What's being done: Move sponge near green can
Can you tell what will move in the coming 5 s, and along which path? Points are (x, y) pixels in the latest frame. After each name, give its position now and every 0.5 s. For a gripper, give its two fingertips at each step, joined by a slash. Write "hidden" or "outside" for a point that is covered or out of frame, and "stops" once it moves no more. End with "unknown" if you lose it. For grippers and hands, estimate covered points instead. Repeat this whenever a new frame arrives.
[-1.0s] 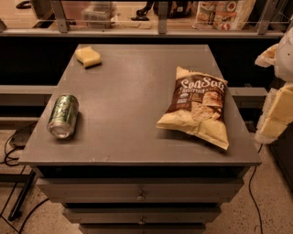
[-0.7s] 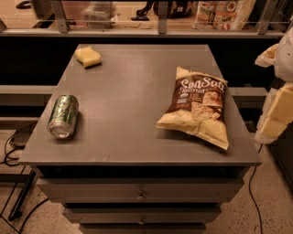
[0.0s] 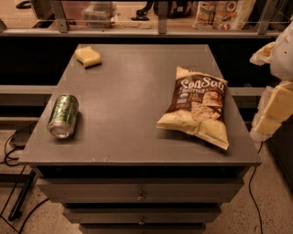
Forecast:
robot gripper with yellow fingers: (256, 136)/(252, 60) (224, 114)/(222, 42) (193, 96)/(195, 27) (187, 95)/(193, 27) (160, 85)/(175, 28) (128, 76)/(150, 30) (113, 73)/(138, 33) (106, 72)/(130, 36) (104, 71)/(127, 39) (93, 71)/(116, 41) (86, 71)/(109, 44)

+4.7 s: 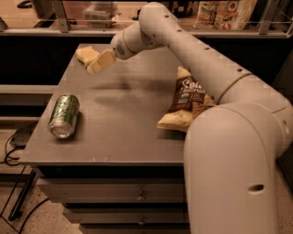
yellow sponge: (88, 57) (88, 57) (88, 57) (88, 57) (87, 57) (86, 57) (83, 53) (81, 45) (78, 35) (77, 44) (78, 57)
robot gripper with yellow fingers: (90, 70)/(113, 42) (84, 71)/(106, 45) (78, 72)/(100, 48) (74, 72)/(95, 49) (76, 69)/(92, 50) (79, 66)/(88, 53) (80, 61)/(86, 49) (80, 54)/(84, 42) (78, 45)/(82, 32) (78, 54)/(83, 40) (79, 66)/(84, 52)

